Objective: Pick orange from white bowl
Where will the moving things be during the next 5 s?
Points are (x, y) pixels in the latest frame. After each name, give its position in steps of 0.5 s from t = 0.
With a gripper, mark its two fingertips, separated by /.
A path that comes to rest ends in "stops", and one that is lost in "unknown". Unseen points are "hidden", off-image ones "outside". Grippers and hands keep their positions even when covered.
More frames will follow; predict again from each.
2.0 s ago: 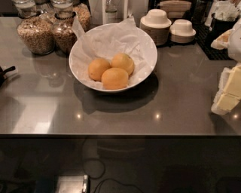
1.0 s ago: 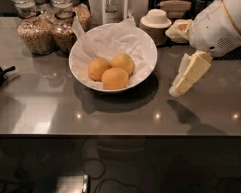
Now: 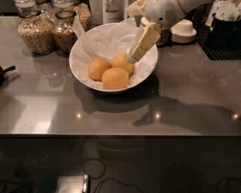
robot gripper: (131, 61)/(128, 10) (125, 60)/(119, 11) (120, 60)/(111, 11) (125, 59)/(110, 15) (132, 59)/(107, 20) (132, 59)/(103, 21) (132, 59)/(99, 23) (132, 58)/(94, 25) (134, 60)/(98, 29) (137, 65)/(106, 33) (136, 67)/(106, 34)

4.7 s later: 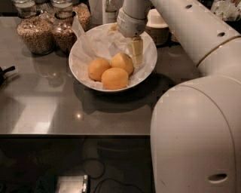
orange: (123, 64) (123, 64) (123, 64) (123, 64) (123, 64) (123, 64) (123, 64) (122, 64) (121, 62) (120, 58) (120, 55)
robot gripper: (137, 67)/(109, 34) (135, 67)/(105, 35) (132, 68)/(101, 36) (132, 69)/(99, 37) (134, 72)/(103, 41) (136, 74)/(105, 45) (135, 77)/(104, 49) (131, 77)/(108, 57) (128, 75)/(108, 57) (127, 71)/(108, 54) (126, 68)/(107, 51)

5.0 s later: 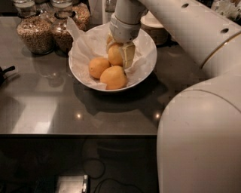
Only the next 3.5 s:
orange: (120, 55) (119, 50) (119, 46) (118, 44) (115, 48) (113, 53) (106, 61) (99, 66)
robot gripper: (126, 68)/(107, 51) (125, 65)/(106, 45) (124, 62)/(105, 39) (123, 61)/(103, 37) (121, 67)/(100, 40) (119, 72)/(98, 44) (111, 83)/(89, 50) (104, 91)/(79, 54)

